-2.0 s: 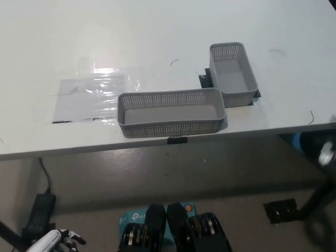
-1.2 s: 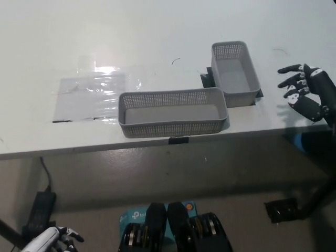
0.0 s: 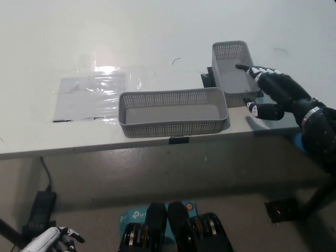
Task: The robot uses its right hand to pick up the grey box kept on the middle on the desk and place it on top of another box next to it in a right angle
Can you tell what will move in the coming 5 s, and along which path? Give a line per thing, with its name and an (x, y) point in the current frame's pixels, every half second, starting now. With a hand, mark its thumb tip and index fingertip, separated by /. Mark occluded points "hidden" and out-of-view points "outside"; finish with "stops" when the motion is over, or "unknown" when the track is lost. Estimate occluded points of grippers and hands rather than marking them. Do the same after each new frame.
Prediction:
shorter grey perforated box: (235, 74) (235, 74) (233, 69) (232, 66) (237, 60) (238, 59) (242, 58) (253, 43) (233, 22) (188, 45) (171, 82)
left robot hand: (77, 251)/(84, 241) (78, 251)/(85, 244) (79, 248)/(87, 236) (80, 244)/(87, 231) (80, 244)/(88, 231) (80, 244)/(87, 232) (79, 249)/(86, 237) (77, 251)/(83, 241) (75, 251)/(82, 243) (76, 251)/(83, 241) (76, 249)/(83, 237)
right robot hand: (244, 99)/(235, 66) (242, 100)/(231, 72) (242, 94)/(229, 73) (235, 101)/(222, 86) (232, 98)/(226, 88) (234, 96)/(229, 86) (236, 88)/(232, 78) (246, 69)/(242, 59) (227, 49)/(224, 36) (186, 69)/(183, 56) (171, 99)/(169, 89)

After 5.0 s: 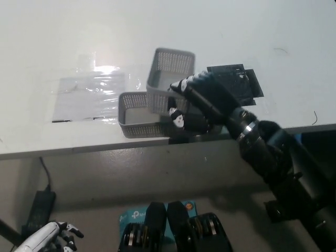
shorter grey perforated box: (171, 82) (160, 97) (172, 96) (172, 98) (152, 98) (149, 110) (151, 108) (151, 98) (149, 90) stops
left robot hand: (76, 249)/(83, 237) (77, 249)/(85, 237) (80, 250)/(87, 238) (80, 251)/(87, 239) (79, 251)/(87, 240) (79, 251)/(87, 245) (80, 251)/(89, 250) (81, 251)/(92, 251) stops
right robot hand: (171, 99)/(169, 89) (163, 115)/(159, 108) (175, 118)/(171, 110) (176, 129)/(171, 120) (172, 147)/(155, 115) (172, 154)/(152, 118) (179, 144)/(154, 101) (184, 124)/(155, 79) (186, 119)/(162, 82) (207, 111)/(188, 75) (250, 81)/(234, 34)

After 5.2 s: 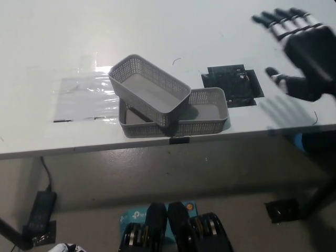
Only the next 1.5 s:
right robot hand: (267, 70)/(252, 18) (296, 94)/(294, 50) (272, 150)/(276, 123) (271, 191)/(277, 168)

